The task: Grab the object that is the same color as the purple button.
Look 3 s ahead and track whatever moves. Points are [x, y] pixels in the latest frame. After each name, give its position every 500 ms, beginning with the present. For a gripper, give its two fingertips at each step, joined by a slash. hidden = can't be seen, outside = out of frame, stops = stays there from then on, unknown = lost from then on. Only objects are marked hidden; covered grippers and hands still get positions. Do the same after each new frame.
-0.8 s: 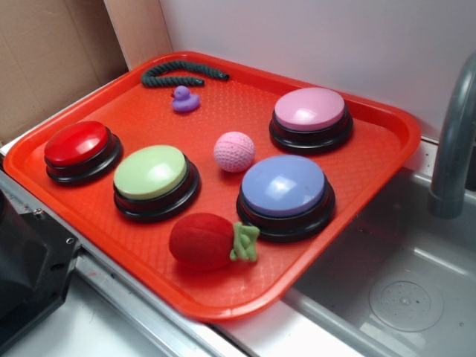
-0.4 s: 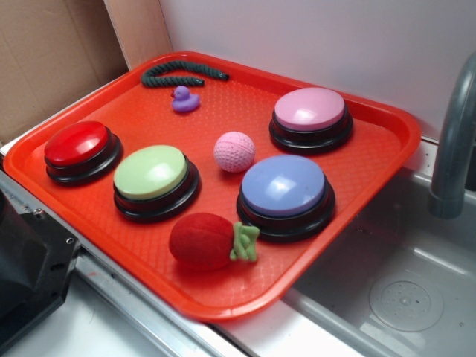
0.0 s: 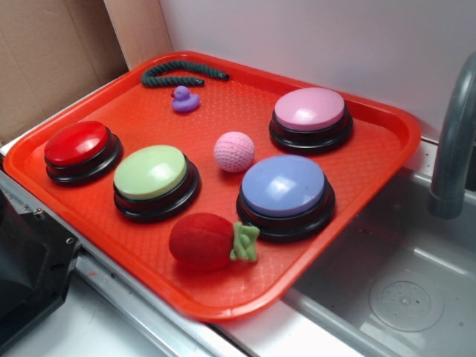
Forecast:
purple rubber duck: [185, 100] [185, 100] [185, 100] [185, 100] [185, 100] [178, 95] [144, 63]
robot's right gripper: outside [79, 27]/[113, 46] [140, 49]/[167, 75] [158, 59]/[183, 84] [169, 88]/[191, 110] [182, 109]/[199, 120] [143, 86]/[166, 97]

